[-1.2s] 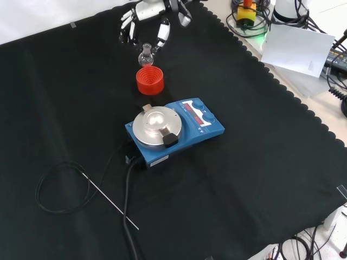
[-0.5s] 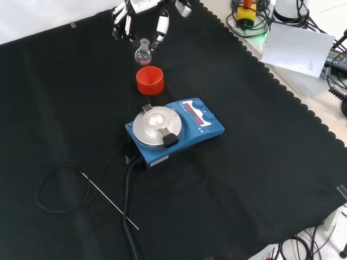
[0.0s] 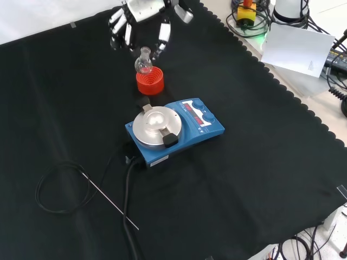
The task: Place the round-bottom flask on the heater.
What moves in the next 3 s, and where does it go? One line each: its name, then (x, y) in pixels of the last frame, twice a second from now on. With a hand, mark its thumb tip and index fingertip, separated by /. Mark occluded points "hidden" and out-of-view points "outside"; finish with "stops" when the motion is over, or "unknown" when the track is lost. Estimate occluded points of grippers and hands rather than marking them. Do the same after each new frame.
clear round-bottom flask: (144, 62) (148, 88) (152, 105) (153, 110) (154, 113) stops
robot hand: (152, 58)/(137, 56) (156, 83)/(141, 82) (160, 100)/(144, 100) (161, 105)/(145, 106) (162, 106)/(145, 107) (162, 106)/(144, 107) (163, 103)/(138, 105)

